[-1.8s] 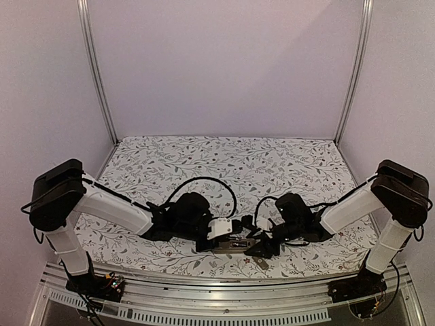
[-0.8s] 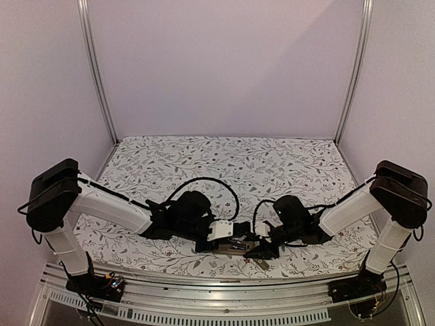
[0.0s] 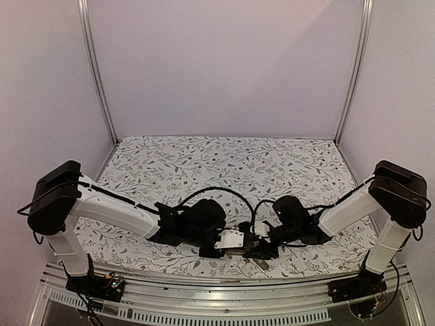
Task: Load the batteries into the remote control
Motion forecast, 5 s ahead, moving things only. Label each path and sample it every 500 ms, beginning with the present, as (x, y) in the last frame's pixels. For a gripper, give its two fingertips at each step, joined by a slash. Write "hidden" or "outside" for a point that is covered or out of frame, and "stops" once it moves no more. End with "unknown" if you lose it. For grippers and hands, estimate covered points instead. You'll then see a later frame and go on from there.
robot's right gripper: (244, 255)/(244, 242) (243, 255)/(243, 241) (244, 255)/(244, 242) (243, 255)/(244, 241) (243, 255)/(244, 241) (243, 255)/(244, 241) (244, 255)/(245, 242) (244, 255)/(245, 242) (244, 255)/(246, 241) (246, 244)/(246, 230) (245, 241)/(246, 236)

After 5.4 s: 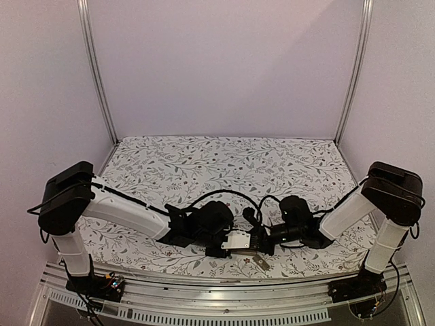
robot's left gripper: (236, 244)/(236, 246) (236, 244)/(236, 246) (236, 243)/(236, 245) (236, 243)/(236, 245) (236, 243)/(236, 245) (236, 243)/(236, 245) (236, 240)/(236, 246) (235, 244)/(235, 244) (242, 245)/(242, 245) (242, 244)/(242, 244) (224, 229)/(225, 238)
robot's right gripper: (240, 244)/(241, 240) (239, 243)/(239, 241) (239, 243)/(239, 241) (239, 244)/(240, 242) (240, 247)/(241, 242) (239, 247)/(240, 244) (239, 246)/(239, 245) (239, 246)/(240, 245) (246, 245)/(247, 243) (249, 241)/(250, 239) (246, 237)/(248, 233)

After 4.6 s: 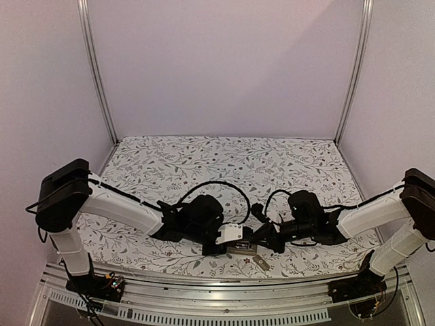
small grey battery cover: (261, 262) (261, 262) (261, 262) (261, 262) (261, 262) (261, 262) (261, 262) hidden hidden (241, 256) (237, 235)
robot's left gripper: (234, 244)/(234, 244) (213, 215)/(220, 239) (185, 185)/(206, 208) (177, 187)/(200, 206) (173, 186)/(196, 206) (174, 191)/(197, 213) (177, 196)/(199, 220) (178, 196)/(199, 220) (178, 195)/(199, 219) (182, 192)/(202, 220) (186, 175)/(207, 210)
robot's right gripper: (250, 241)/(250, 238) (240, 238)/(244, 228) (238, 249)/(248, 226) (250, 213)/(265, 207) (254, 216)/(255, 189) (270, 269)/(263, 257) (269, 271)/(263, 264) (268, 272)/(265, 268) (266, 271)/(266, 271) (254, 268)/(254, 268) (233, 216)/(233, 216)

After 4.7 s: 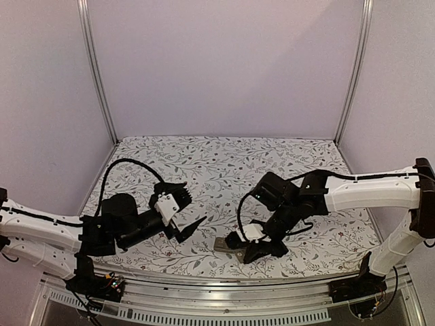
small grey battery cover: (241, 256) (236, 224) (231, 193) (227, 174) (225, 175) (225, 175) (225, 176) (226, 177) (230, 181) (236, 187) (236, 187)
robot's left gripper: (185, 186)/(205, 217) (193, 182)/(211, 215) (231, 196)/(233, 215) (207, 175)/(225, 203) (212, 161)/(233, 187) (221, 166)/(232, 180) (222, 167)/(230, 177) (222, 168)/(227, 174) (216, 167)/(220, 173) (230, 180)/(230, 184) (229, 179)/(230, 183)
robot's right gripper: (246, 261)/(246, 261) (231, 198)/(231, 197) (230, 179)/(230, 179) (233, 177)/(233, 177) (231, 181)/(231, 181) (231, 182)/(231, 182) (231, 183)/(231, 183) (232, 187)/(229, 180) (232, 175)/(236, 167) (230, 179)/(237, 171) (234, 188)/(241, 182)

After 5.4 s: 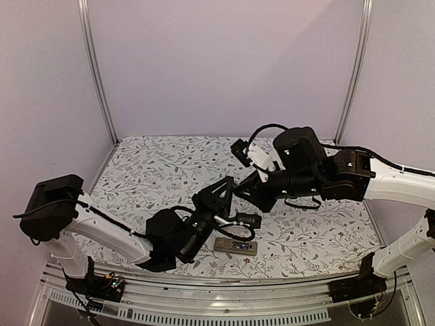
small grey battery cover: (237, 187) (237, 187) (240, 187) (239, 187) (232, 188) (228, 188) (229, 188) (231, 184) (230, 174) stops
robot's left gripper: (230, 178)/(231, 183) (230, 179)/(231, 183) (224, 177)/(228, 199) (190, 142)/(210, 171) (210, 171)/(213, 186) (220, 181)/(221, 188) (223, 182)/(224, 185) (223, 180)/(223, 180) (223, 170)/(223, 170) stops
robot's right gripper: (234, 193)/(237, 189) (235, 191)/(236, 189) (235, 194)/(237, 192) (242, 197)/(243, 195) (237, 193)/(236, 191) (235, 194)/(235, 192) (235, 194)/(235, 192) (236, 194)/(236, 180) (234, 194)/(238, 163) (231, 185)/(234, 166) (232, 181)/(235, 169)

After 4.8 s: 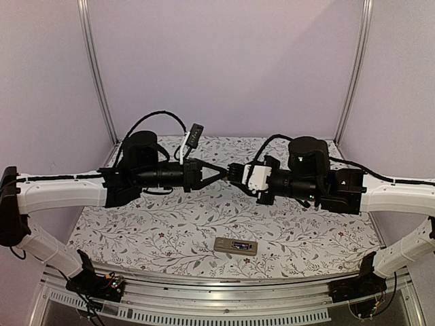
small grey battery cover: (232, 174) hidden hidden (222, 188) (209, 202) stops
robot's left gripper: (225, 172)/(225, 172) (225, 172)/(225, 172) (217, 168)/(226, 177) (217, 207)/(223, 234) (196, 184)/(209, 208) (202, 184)/(212, 196) (179, 184)/(195, 197) (177, 180)/(194, 191) stops
robot's right gripper: (232, 182)/(235, 169) (233, 180)/(235, 171) (237, 183)/(239, 175) (263, 196)/(264, 193) (259, 197)/(261, 193) (250, 184)/(257, 180) (223, 182)/(231, 180) (211, 197)/(219, 194) (214, 198)/(221, 196) (215, 199)/(220, 197) (214, 202)/(219, 200)

